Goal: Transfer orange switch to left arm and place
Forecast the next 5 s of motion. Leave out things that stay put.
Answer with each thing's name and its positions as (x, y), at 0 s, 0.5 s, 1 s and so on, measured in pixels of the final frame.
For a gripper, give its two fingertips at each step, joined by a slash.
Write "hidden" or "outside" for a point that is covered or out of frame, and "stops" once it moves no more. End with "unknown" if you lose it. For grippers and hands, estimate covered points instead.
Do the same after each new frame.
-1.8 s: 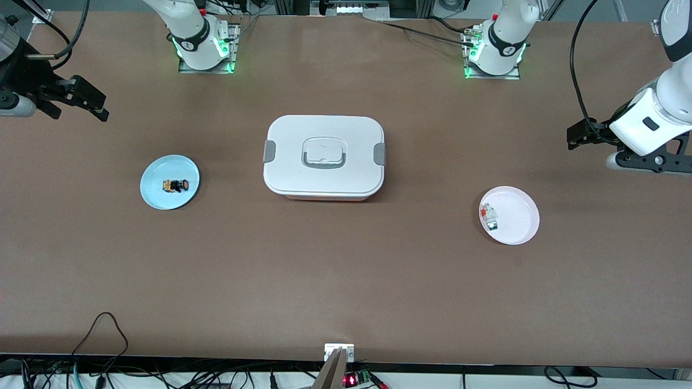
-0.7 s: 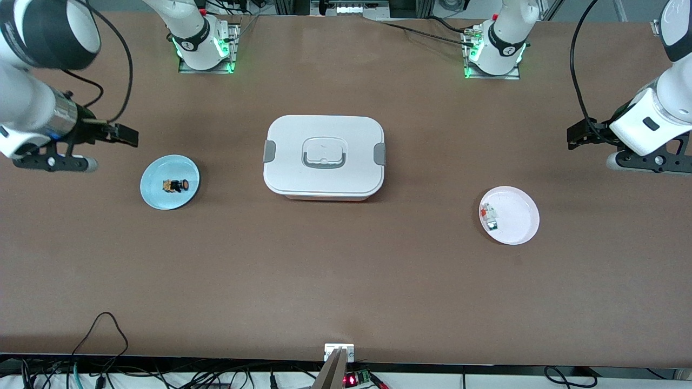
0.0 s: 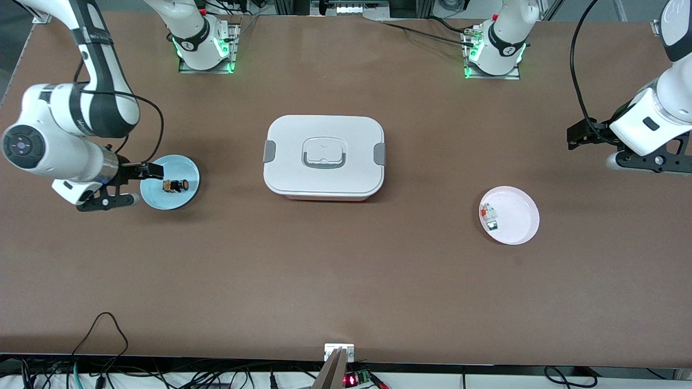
orange and black switch: (175, 186) (175, 186) (175, 186) (175, 186) (173, 188) (179, 198) (201, 201) (266, 178) (326, 138) (368, 112) (400, 93)
robot's left gripper: (570, 146)/(614, 149) (570, 145)/(614, 149) (571, 146)/(616, 149) (572, 146)/(616, 149) (572, 146)/(616, 149) (572, 146)/(616, 149) (559, 139)/(601, 144) (507, 113)/(537, 124) (465, 112)/(481, 123) (442, 129)/(441, 133) (417, 120)/(405, 124)
robot's right gripper: (127, 180)/(160, 176) (151, 185)/(180, 181) (158, 186)/(186, 182) (161, 185)/(186, 182) (163, 187)/(183, 185) (153, 202)/(175, 193) (189, 208)/(211, 194) (254, 192)/(273, 171) (320, 148)/(334, 123) (368, 121)/(381, 93) (395, 107)/(408, 79)

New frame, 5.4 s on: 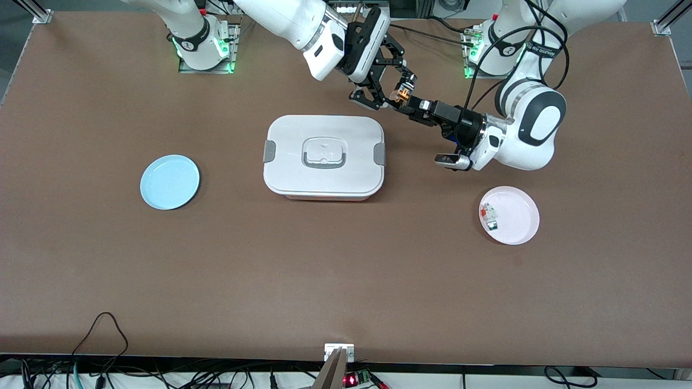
orange and black switch: (403, 90) (403, 90) (403, 90) (403, 88) (413, 100) (444, 137) (481, 172) hidden hidden hidden (516, 215)
robot's left gripper: (408, 101)/(395, 106) (406, 96)/(393, 100) (398, 94)/(392, 97) (398, 93)/(392, 96) (400, 97)/(396, 101) (439, 138)/(440, 145) (467, 174)/(472, 184) (508, 201)/(513, 214) (513, 215)/(515, 228) (508, 208)/(511, 223) (523, 192)/(530, 222)
robot's right gripper: (397, 106)/(410, 78) (397, 106)/(410, 78) (396, 107)/(409, 79) (396, 106)/(412, 72) (388, 113)/(406, 74) (338, 147)/(361, 110) (273, 176)/(299, 147) (196, 170)/(227, 151) (136, 152)/(173, 146) (83, 136)/(122, 140) (76, 129)/(118, 132)

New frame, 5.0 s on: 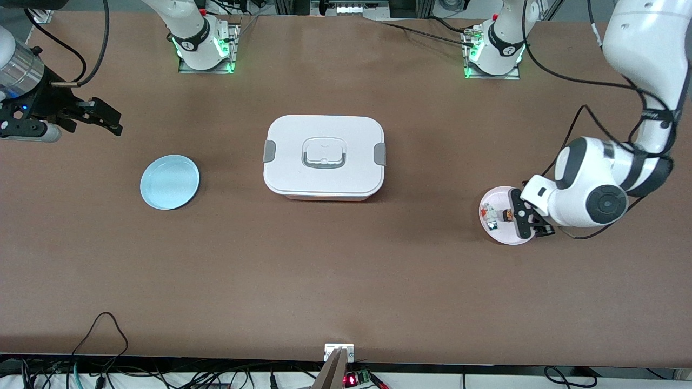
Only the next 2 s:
robot's left gripper: (522, 193)/(529, 223) (545, 165)/(566, 193) (543, 156)/(581, 172) (564, 135)/(609, 139) (560, 137)/(603, 141)

